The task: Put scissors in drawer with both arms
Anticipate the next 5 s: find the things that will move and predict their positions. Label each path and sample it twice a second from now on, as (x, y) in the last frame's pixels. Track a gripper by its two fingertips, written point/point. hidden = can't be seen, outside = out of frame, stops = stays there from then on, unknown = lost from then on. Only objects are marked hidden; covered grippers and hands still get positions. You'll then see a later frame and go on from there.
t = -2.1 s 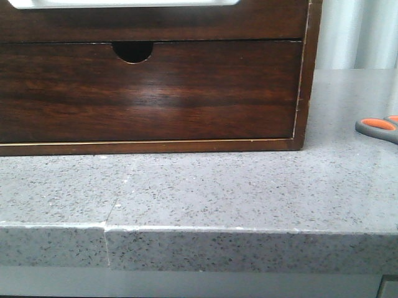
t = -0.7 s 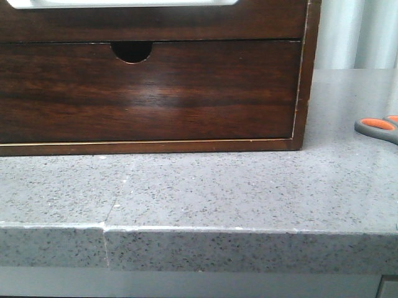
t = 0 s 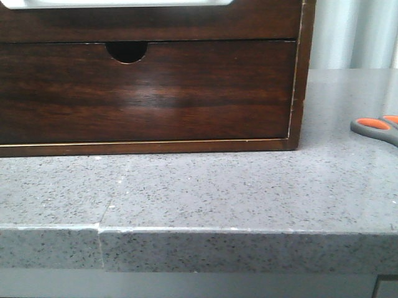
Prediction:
grey and orange scissors: (377, 129) (384, 129) (384, 129) (384, 129) (384, 129) (384, 129) (386, 129) stops
dark wooden drawer with white handle: (148, 21) (155, 19) (156, 19) (158, 19) (166, 21) (178, 25) (185, 29) (188, 29) (190, 29) stops
left gripper: outside outside (77, 5)/(67, 1) (89, 3)/(83, 0) (78, 2)/(72, 0) outside (12, 43)/(10, 35) outside outside outside outside

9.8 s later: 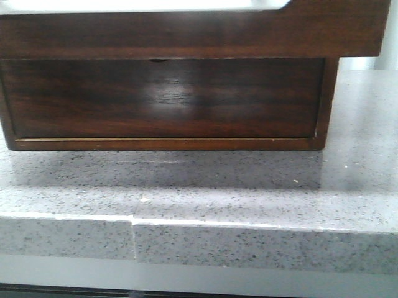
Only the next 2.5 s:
dark wooden drawer with white handle: (193, 29) (199, 29) (200, 29) (193, 29) (175, 30) (171, 30)

